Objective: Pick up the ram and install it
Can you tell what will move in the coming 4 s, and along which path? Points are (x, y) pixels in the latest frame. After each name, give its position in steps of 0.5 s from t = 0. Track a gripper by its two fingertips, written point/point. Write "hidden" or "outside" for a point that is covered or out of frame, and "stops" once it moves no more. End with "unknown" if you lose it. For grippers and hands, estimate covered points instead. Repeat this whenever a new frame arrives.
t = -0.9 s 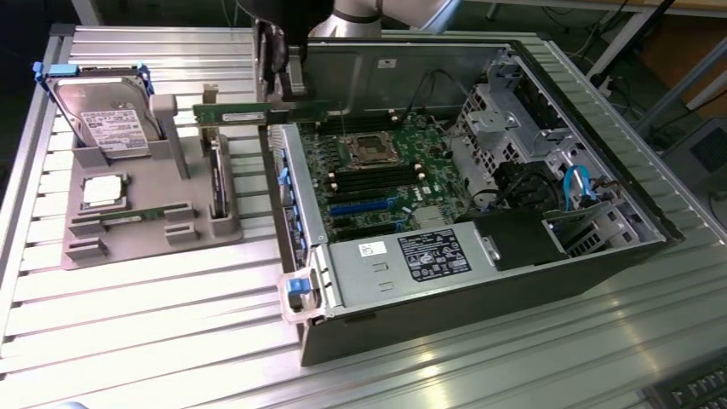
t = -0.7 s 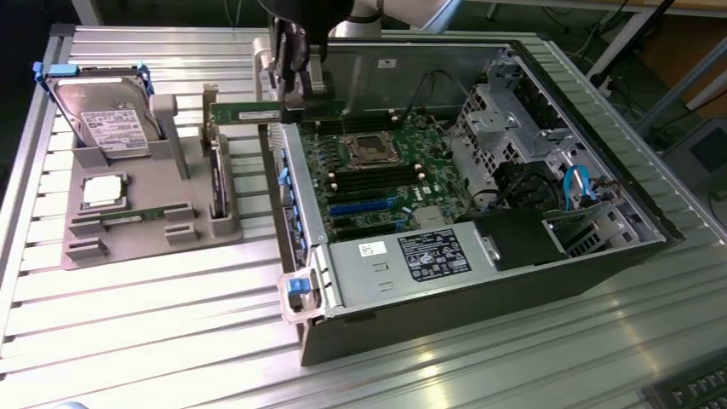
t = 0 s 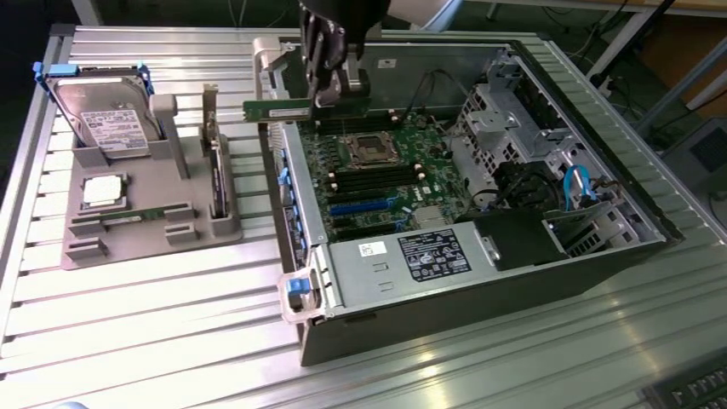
green RAM stick: (308, 109) (334, 107) (360, 105) (383, 103) (394, 103) (400, 101) (403, 98) (405, 92) (406, 89)
robot gripper: (321, 116)/(321, 108) (347, 113)/(347, 106) (372, 111)/(372, 104) (395, 110)/(394, 102) (407, 109)/(406, 101) (412, 108)/(411, 100) (415, 105)/(413, 97) (416, 99)/(415, 91) (417, 95)/(416, 87)

